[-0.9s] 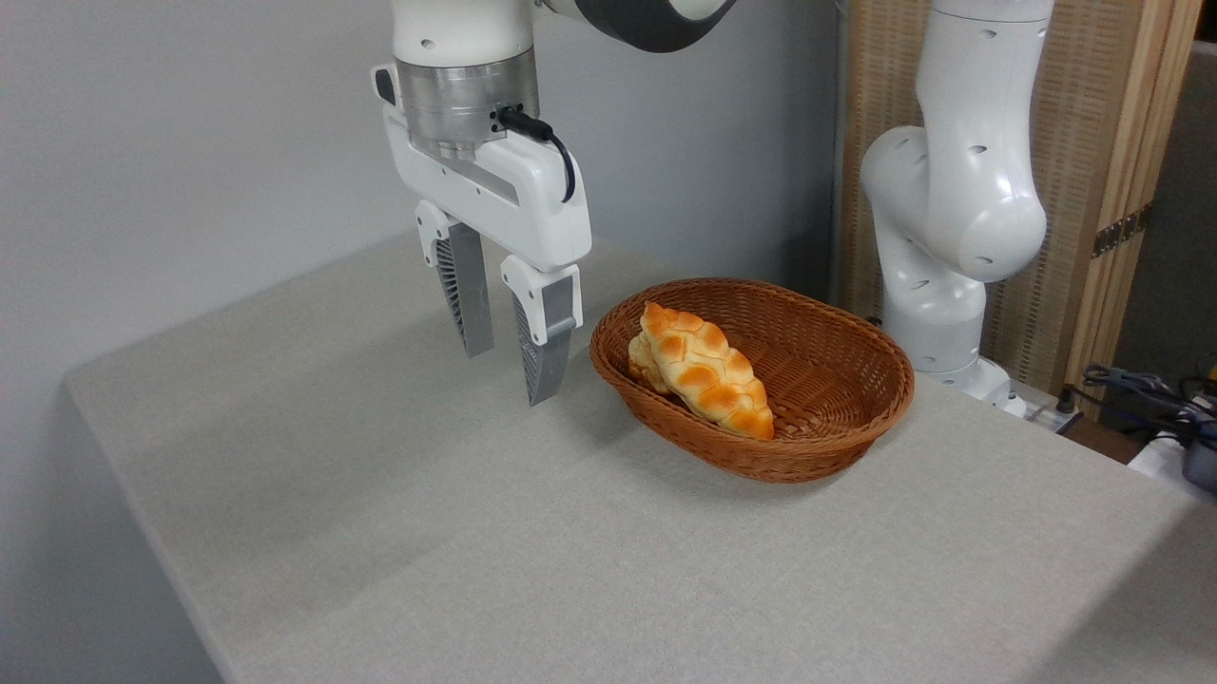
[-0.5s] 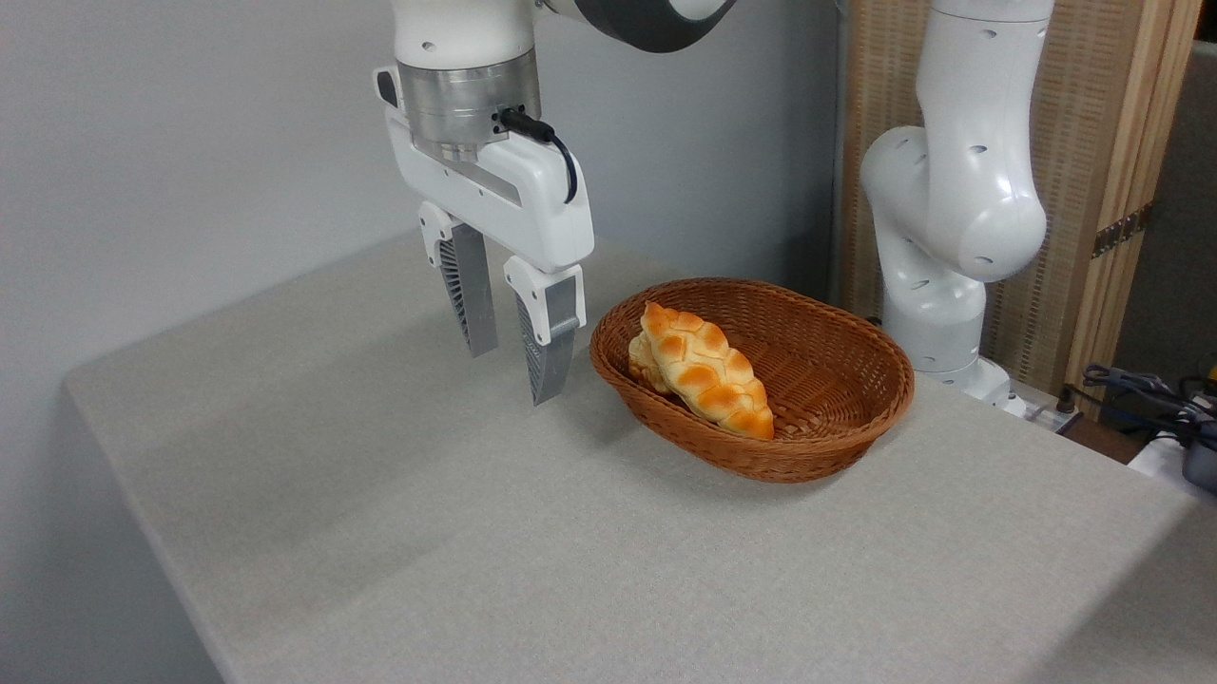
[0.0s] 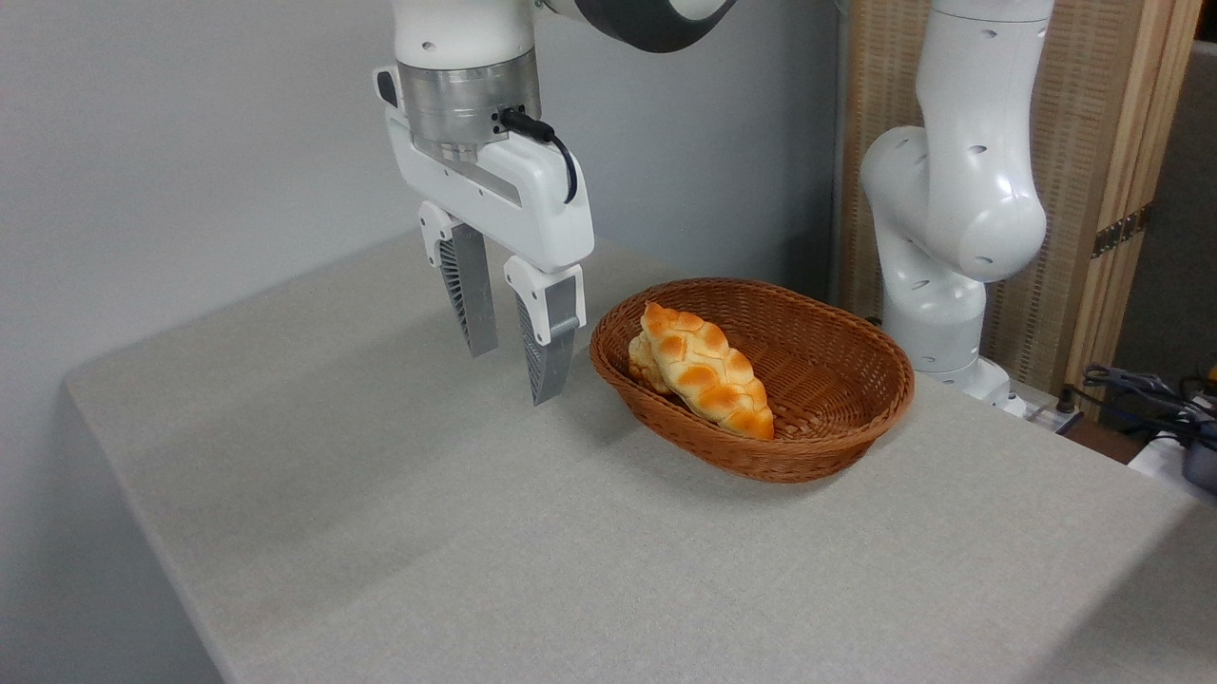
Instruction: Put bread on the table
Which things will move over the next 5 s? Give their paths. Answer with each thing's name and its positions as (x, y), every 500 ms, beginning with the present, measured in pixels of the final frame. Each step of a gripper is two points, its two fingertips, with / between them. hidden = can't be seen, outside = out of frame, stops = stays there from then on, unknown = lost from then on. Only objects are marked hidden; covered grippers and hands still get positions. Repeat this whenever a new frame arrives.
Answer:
white robot gripper: (479, 355)/(544, 403) (480, 355)/(544, 403) (495, 352)/(556, 400) (557, 335)/(605, 384) (631, 327)/(664, 371) (679, 331)/(704, 369) (683, 340)/(703, 376) (675, 348)/(692, 383) (673, 348)/(690, 380) (671, 353)/(681, 367) (667, 346)/(677, 359)

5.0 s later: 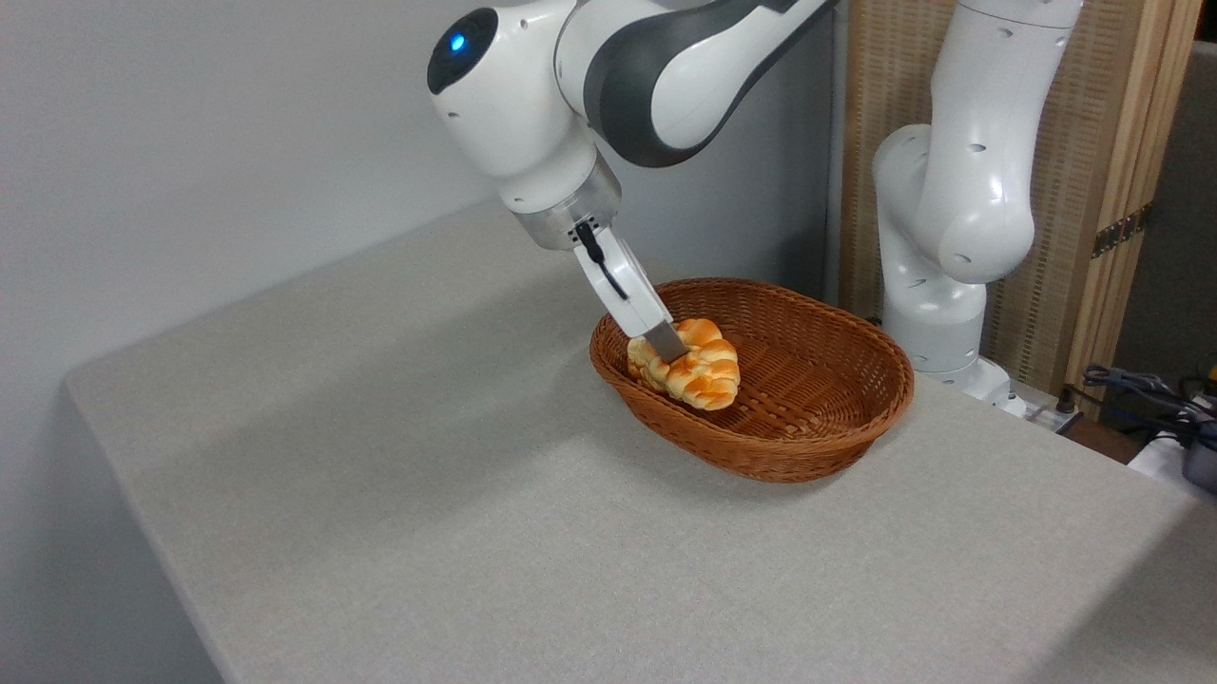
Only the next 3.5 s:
braided golden bread loaf: (690, 363) (662, 348) (612, 366) (557, 423) (549, 457) (544, 484) stops
white robot gripper: (667, 346)/(677, 359) (639, 325)/(648, 339) (586, 343)/(594, 356) (532, 400)/(542, 413) (519, 433)/(530, 446) (505, 450)/(524, 468) (448, 388)/(490, 425) (407, 342)/(464, 391)

